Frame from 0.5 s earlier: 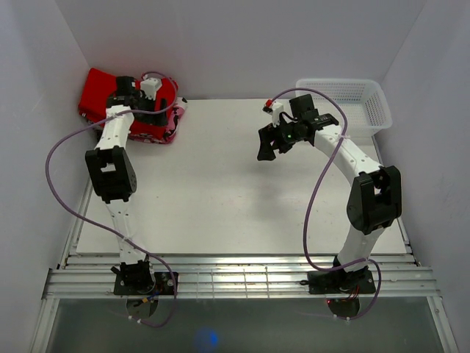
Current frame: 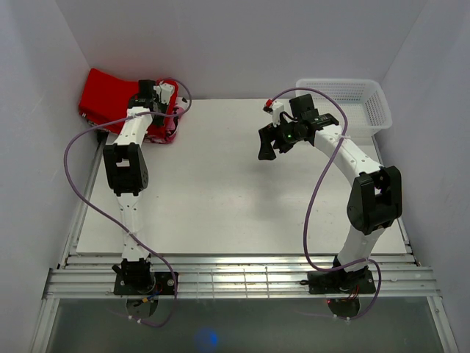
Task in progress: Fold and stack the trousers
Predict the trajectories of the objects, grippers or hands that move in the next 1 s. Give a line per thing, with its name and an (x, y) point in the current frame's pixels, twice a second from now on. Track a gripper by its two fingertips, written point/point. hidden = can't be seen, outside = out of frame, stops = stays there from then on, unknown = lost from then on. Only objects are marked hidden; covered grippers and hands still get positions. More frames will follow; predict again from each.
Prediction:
robot's left gripper: (159, 124)/(159, 124) (172, 122)/(173, 122) (174, 109)/(192, 112)

